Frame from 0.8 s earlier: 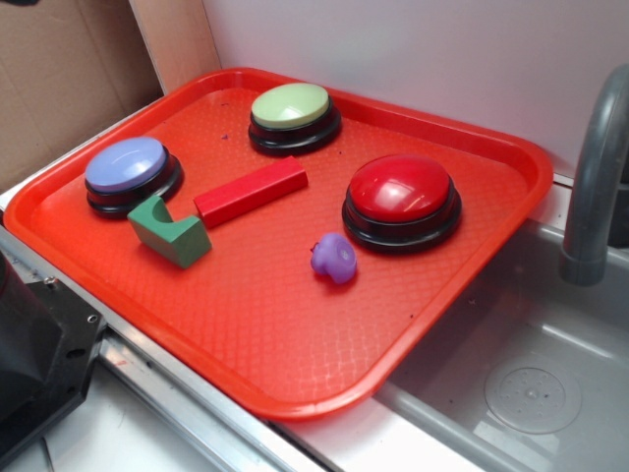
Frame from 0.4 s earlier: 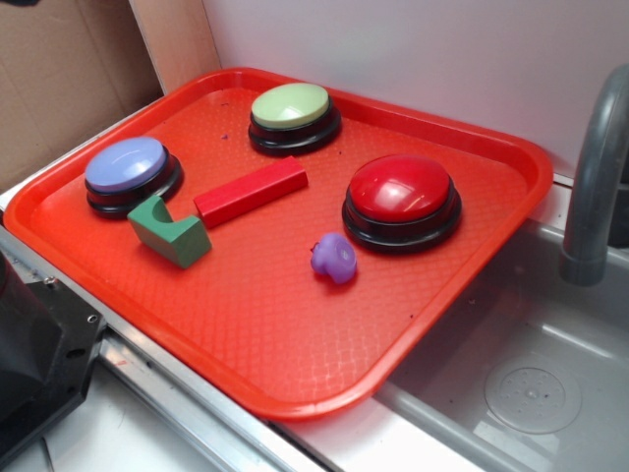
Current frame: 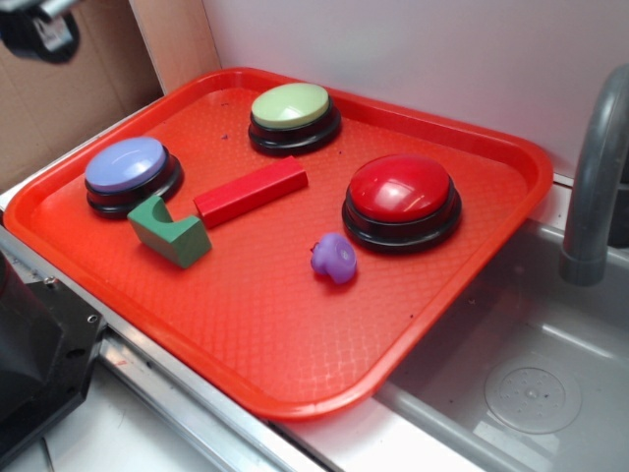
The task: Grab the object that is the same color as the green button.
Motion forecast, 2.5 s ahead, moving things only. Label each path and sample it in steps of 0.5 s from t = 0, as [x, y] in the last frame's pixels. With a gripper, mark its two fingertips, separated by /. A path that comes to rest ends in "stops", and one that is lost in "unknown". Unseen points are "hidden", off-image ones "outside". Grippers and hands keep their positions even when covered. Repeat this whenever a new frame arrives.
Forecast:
robot's right gripper: outside/[57, 56] [24, 132]/[106, 126] [56, 183]/[138, 170] [97, 214]/[173, 199] [109, 233]/[182, 216] [122, 248]/[188, 231]

